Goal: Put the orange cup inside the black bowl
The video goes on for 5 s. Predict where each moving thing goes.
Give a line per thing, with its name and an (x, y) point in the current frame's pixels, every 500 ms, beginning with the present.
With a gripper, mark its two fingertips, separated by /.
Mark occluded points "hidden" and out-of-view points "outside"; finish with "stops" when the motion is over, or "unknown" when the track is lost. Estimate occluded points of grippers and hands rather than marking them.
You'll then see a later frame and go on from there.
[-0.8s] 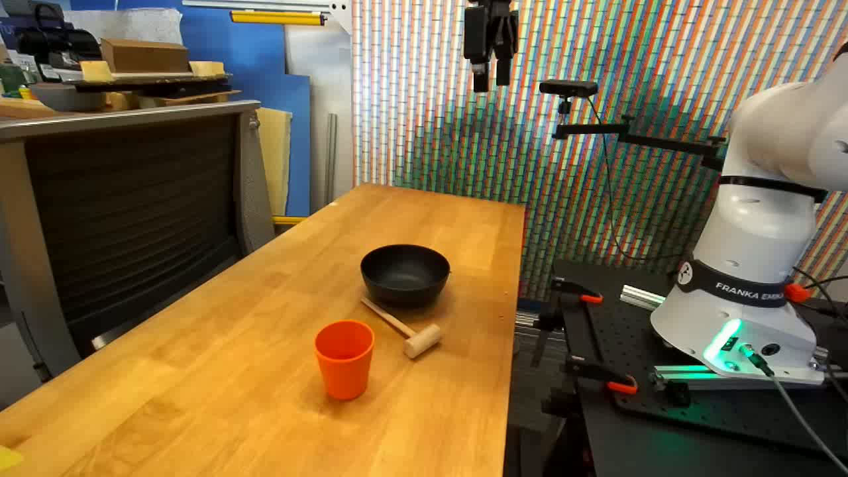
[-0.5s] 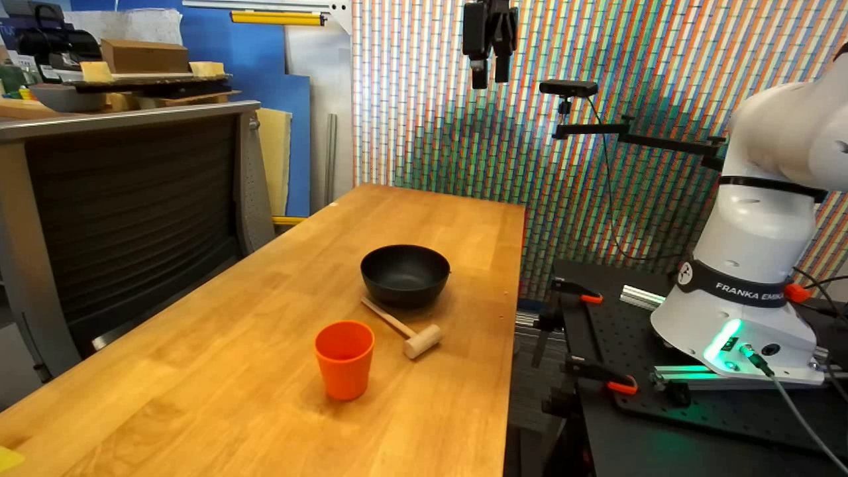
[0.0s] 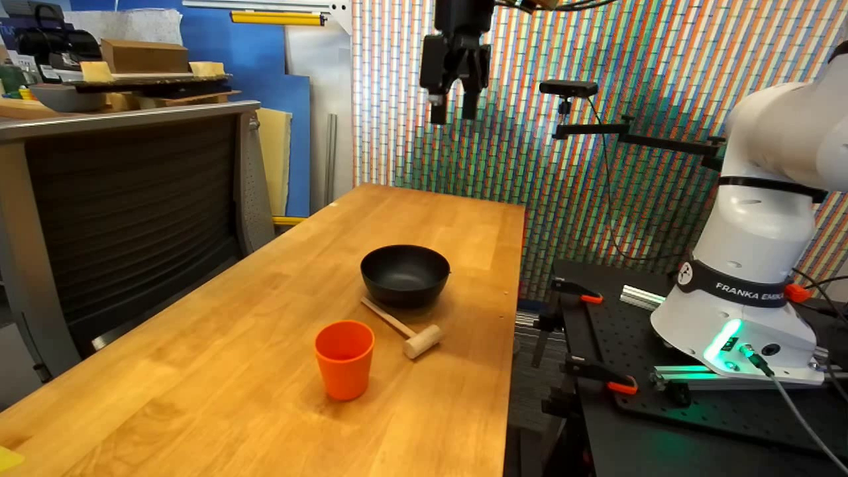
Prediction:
orange cup: (344, 359) (344, 359) (344, 359) (344, 359) (347, 355) (357, 338) (367, 322) (382, 225) (414, 222) (425, 258) (419, 264)
gripper: (468, 118)/(440, 124) (421, 196)/(384, 211) (417, 260)/(383, 288) (400, 301)/(367, 341) (373, 301)/(340, 342) (380, 325)/(363, 346) (390, 329)/(388, 330) (390, 199)/(387, 199) (446, 223)/(444, 224) (434, 258)/(431, 259) (433, 239)/(420, 241)

